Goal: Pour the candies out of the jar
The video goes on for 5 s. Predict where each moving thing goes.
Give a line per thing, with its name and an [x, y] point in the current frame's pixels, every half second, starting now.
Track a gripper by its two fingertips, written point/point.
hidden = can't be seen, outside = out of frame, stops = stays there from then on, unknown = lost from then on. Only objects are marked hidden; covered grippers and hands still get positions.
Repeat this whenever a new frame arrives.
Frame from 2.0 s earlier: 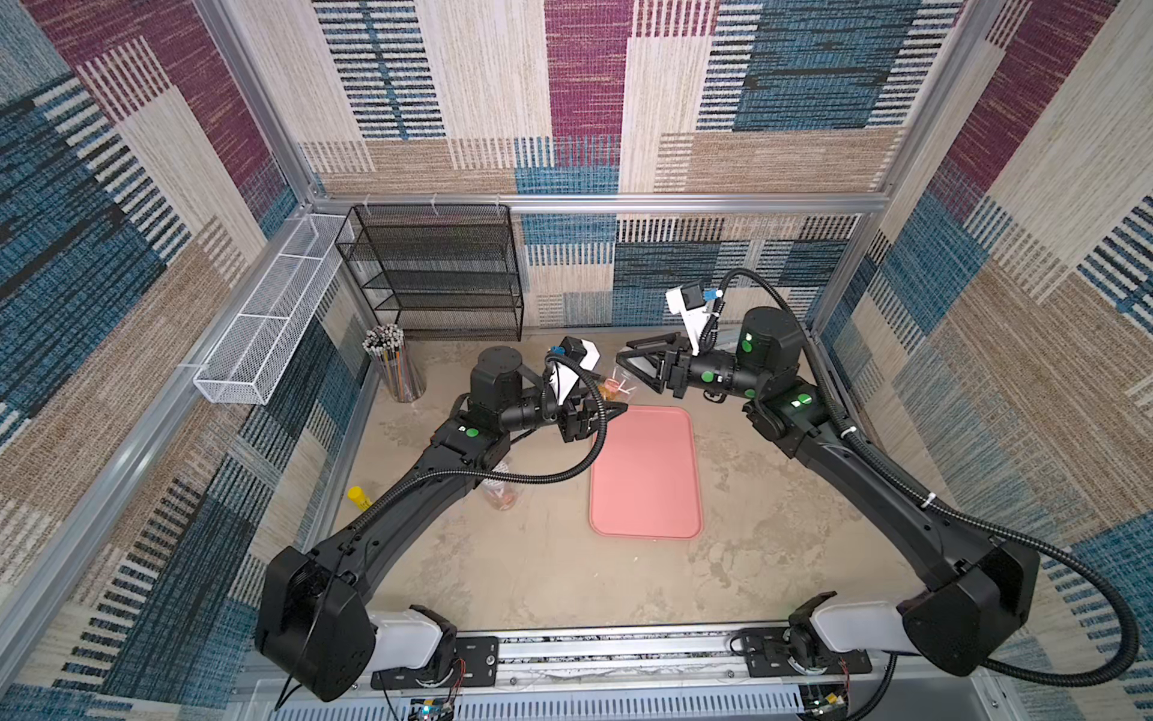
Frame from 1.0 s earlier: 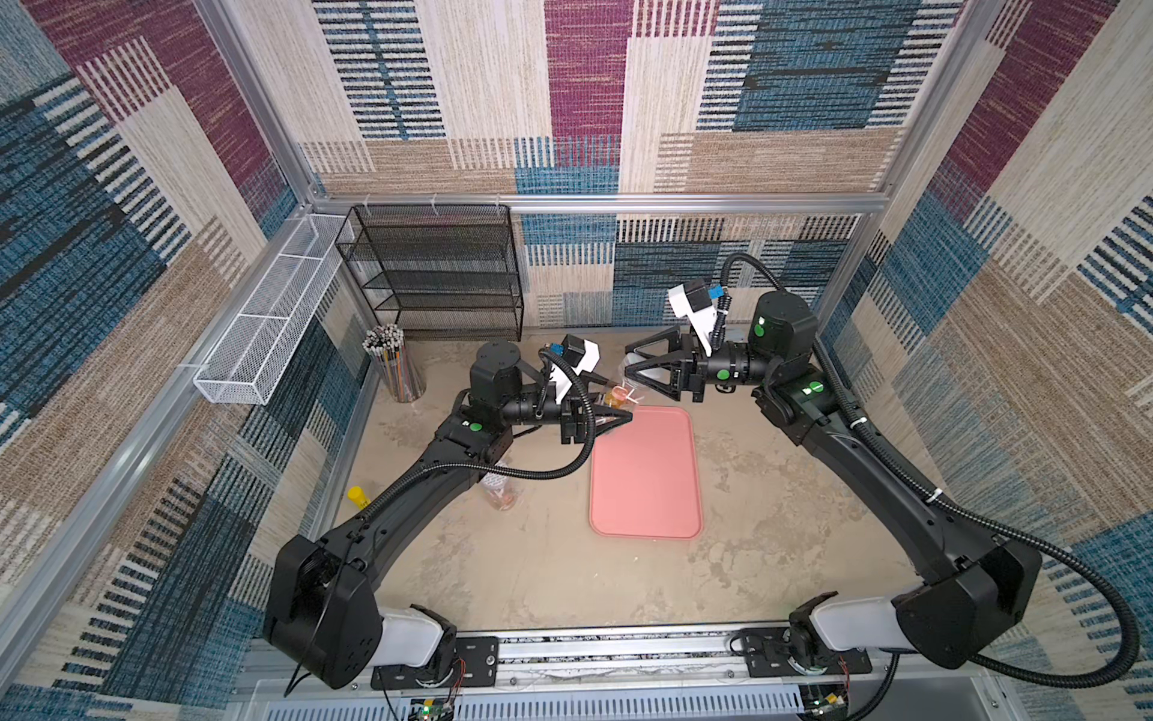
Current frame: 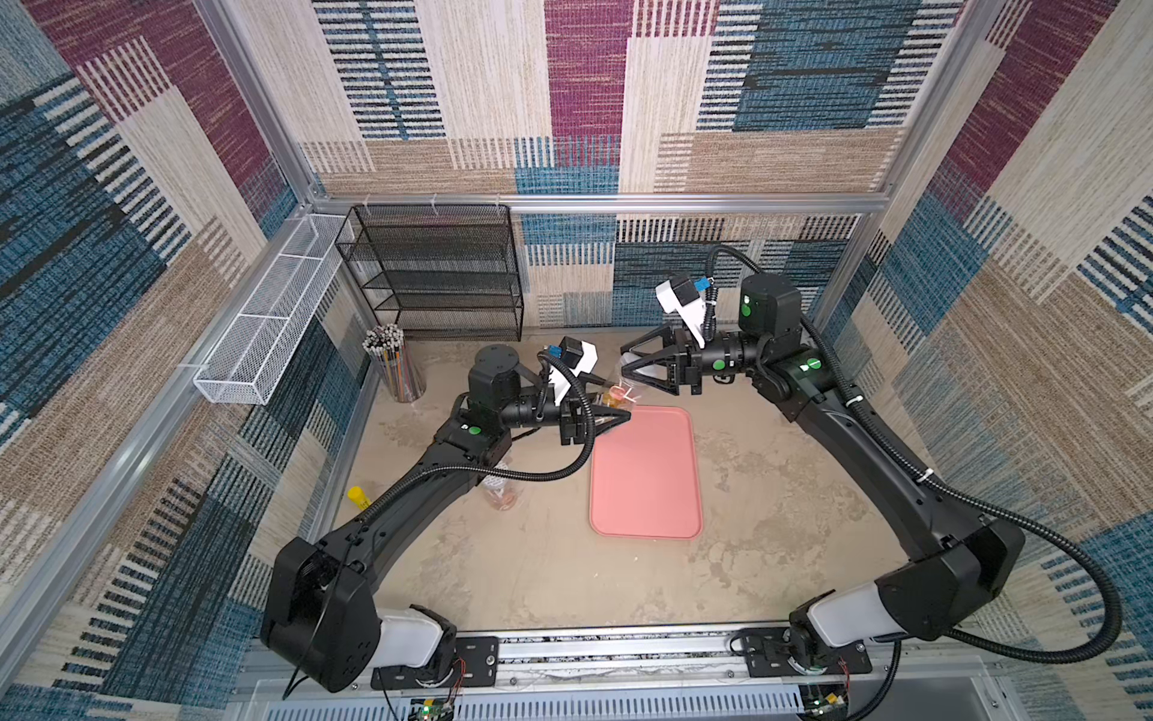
clear plastic candy jar: [620, 388] [618, 389] [616, 393] [612, 402] [608, 408] [610, 409] [617, 416] [627, 437] [623, 452] hidden hidden
round whitish jar lid: [631, 362] [638, 353] [659, 362] hidden hidden hidden [733, 449] stops
robot's left gripper: [622, 392]/[628, 415] [618, 397]/[626, 417] [607, 402]/[619, 421] [600, 410]/[615, 426] [603, 417]/[619, 432] [605, 422]/[621, 436] [613, 423]/[629, 438] [622, 444]/[635, 461] [623, 449]/[632, 471] [602, 448]/[603, 472] [607, 441]/[603, 467]
robot's right gripper: [624, 368]/[624, 350] [630, 357]/[635, 341] [643, 355]/[658, 343] [722, 410]/[743, 414] [726, 427]/[744, 436] [722, 418]/[754, 435] [741, 378]/[779, 397] [749, 384]/[788, 404] stops

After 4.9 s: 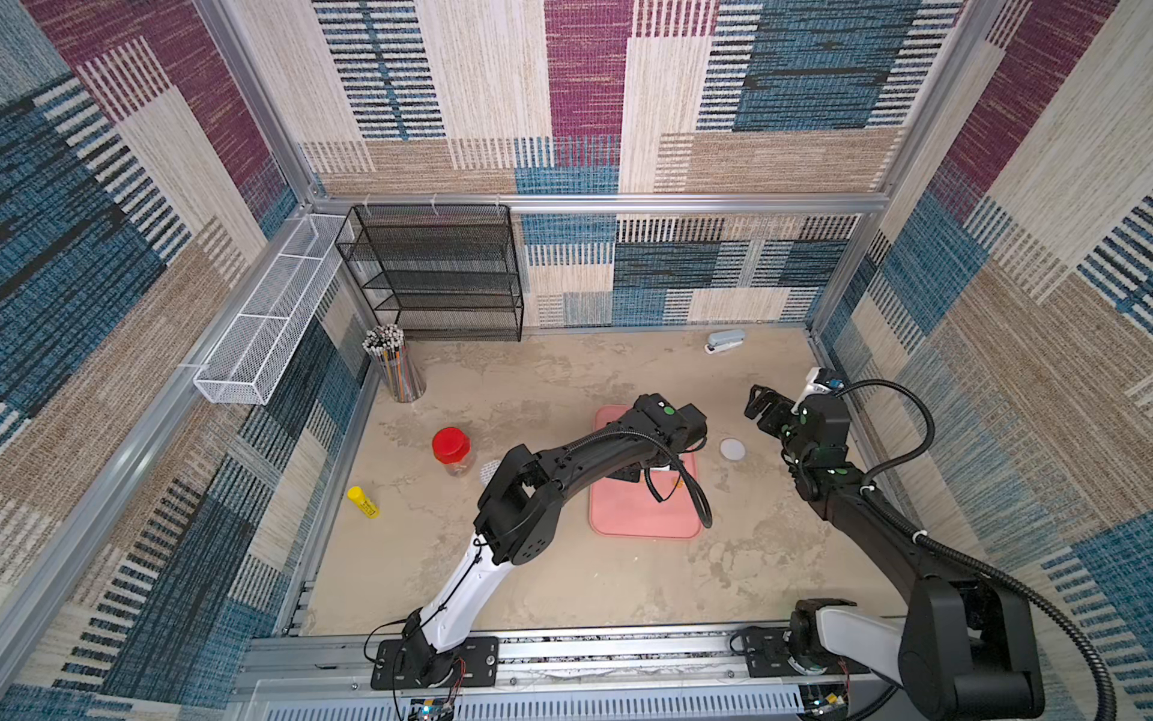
clear plastic candy jar: hidden hidden hidden [632, 456] [638, 438] [641, 447] hidden hidden [632, 445] [605, 395] [618, 402]
robot's left gripper: [604, 441]/[601, 466] [610, 439]/[604, 464] [623, 444]/[619, 470] [624, 440]/[631, 466] [641, 419]/[654, 442] [617, 445]/[623, 470] [593, 448]/[589, 474] [592, 445]/[585, 471] [600, 419]/[607, 444] [591, 394]/[611, 410] [614, 401]/[630, 418]
robot's right gripper: [755, 387]/[794, 408] [756, 387]/[795, 408] [755, 386]/[793, 406] [754, 387]/[792, 408] [753, 387]/[791, 408] [752, 388]/[789, 410] [751, 388]/[789, 409] [752, 388]/[789, 409] [733, 382]/[767, 397] [676, 392]/[693, 387] [645, 399]/[657, 389]

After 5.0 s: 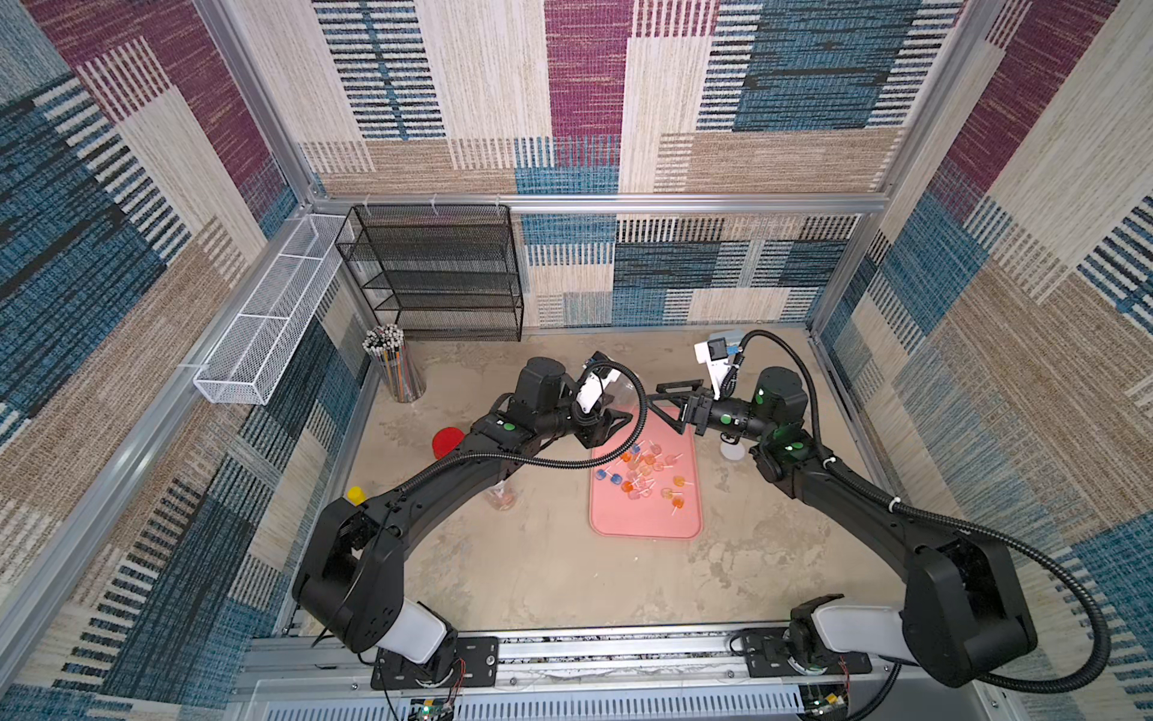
clear plastic candy jar: [618, 402] [626, 408] [643, 410] [695, 397] [725, 400] [731, 400] [733, 400] [733, 400] [733, 400] hidden [733, 400]
clear candy jar with whitish lid: [499, 488] [499, 488] [499, 488] [499, 488] [499, 488] [499, 488] [499, 488] hidden hidden [533, 475] [531, 474]
robot's left gripper: [614, 401]/[630, 418] [627, 410]/[641, 429] [620, 405]/[647, 440] [564, 389]/[603, 407] [526, 383]/[571, 387] [520, 397]/[561, 401] [493, 405]/[541, 403] [471, 473]/[518, 465] [500, 470]/[542, 458] [509, 432]/[550, 420] [442, 436]/[481, 413]
robot's right gripper: [645, 399]/[657, 389] [633, 397]/[643, 389] [635, 395]/[642, 389] [684, 368]/[703, 368] [725, 373]/[749, 377] [725, 381]/[751, 387] [717, 373]/[759, 383] [710, 358]/[751, 366] [683, 364]/[720, 365] [624, 385]/[654, 375] [529, 446]/[558, 421]

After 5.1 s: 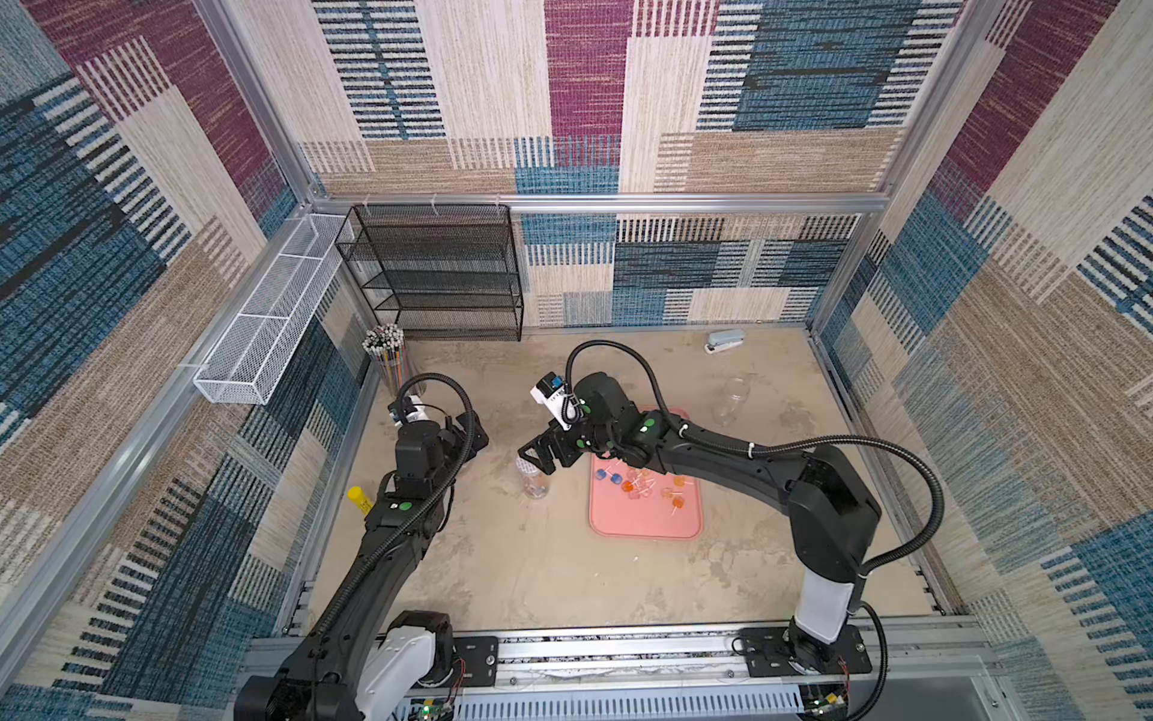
clear candy jar with whitish lid: [531, 474] [533, 474] [538, 473] [583, 427] [632, 379] [629, 389] stops
robot's left gripper: [436, 439]/[475, 415] [437, 444]/[474, 420] [444, 439]/[480, 414] [486, 405]/[521, 392] [570, 371]/[600, 394] [613, 382]/[632, 412] [622, 390]/[638, 416] [626, 392]/[640, 415] [630, 396]/[640, 413] [630, 394]/[640, 411] [620, 397]/[633, 414]
robot's right gripper: [520, 453]/[551, 426] [511, 470]/[540, 443] [521, 470]/[539, 452] [582, 406]/[602, 397] [641, 360]/[654, 356] [637, 376]/[645, 374] [637, 379]/[644, 378] [637, 380]/[643, 378] [637, 379]/[643, 377] [637, 378]/[643, 376] [638, 358]/[654, 358]

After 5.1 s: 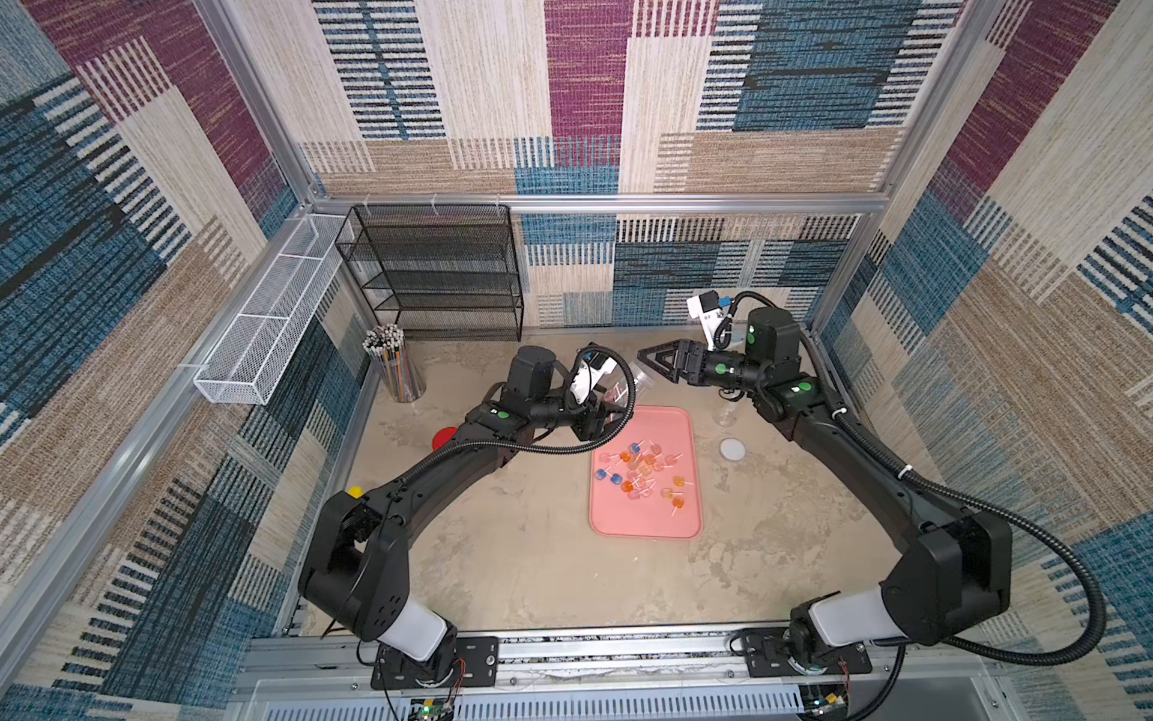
robot's right gripper: [639, 355]/[656, 358] [626, 360]/[645, 369] [627, 361]/[640, 368] [636, 359]/[645, 358] [642, 371]/[648, 358] [634, 343]/[656, 343] [629, 356]/[652, 363] [632, 359]/[645, 364] [642, 367]/[651, 358] [646, 370]/[653, 354] [647, 339]/[668, 337]

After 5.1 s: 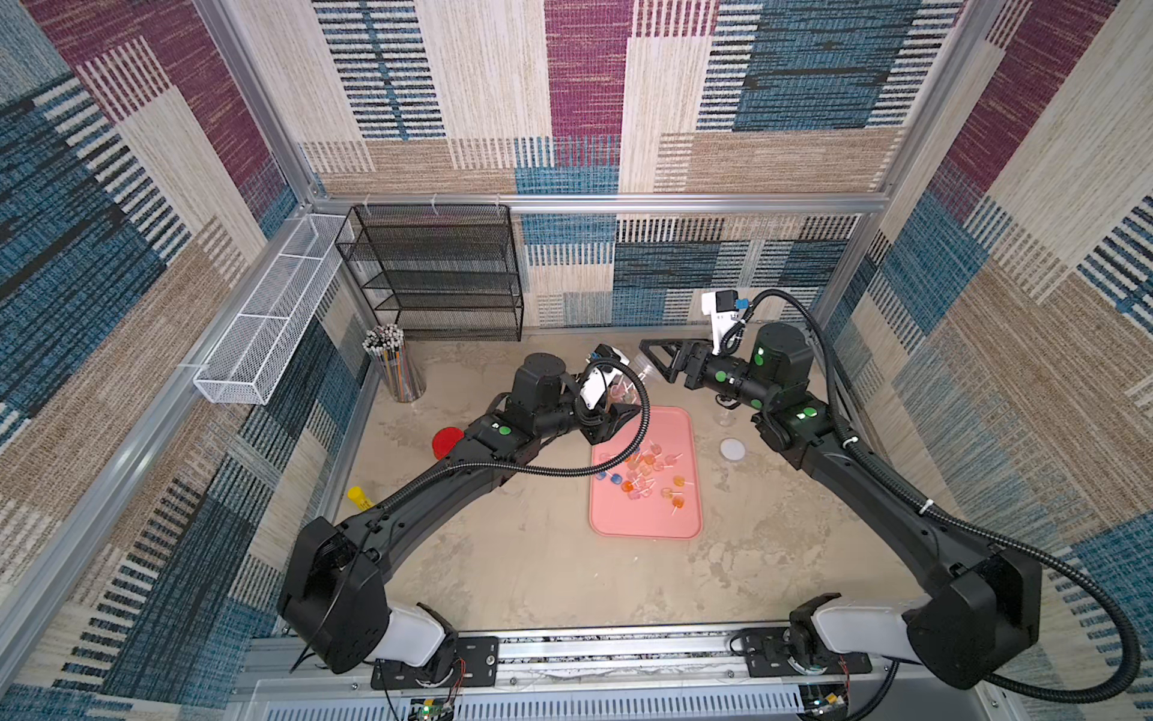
robot's right gripper: [642, 344]/[663, 344] [632, 357]/[650, 362] [635, 361]/[647, 366] [641, 361]/[651, 355] [643, 369]/[651, 356] [649, 342]/[672, 330] [633, 352]/[652, 356] stops

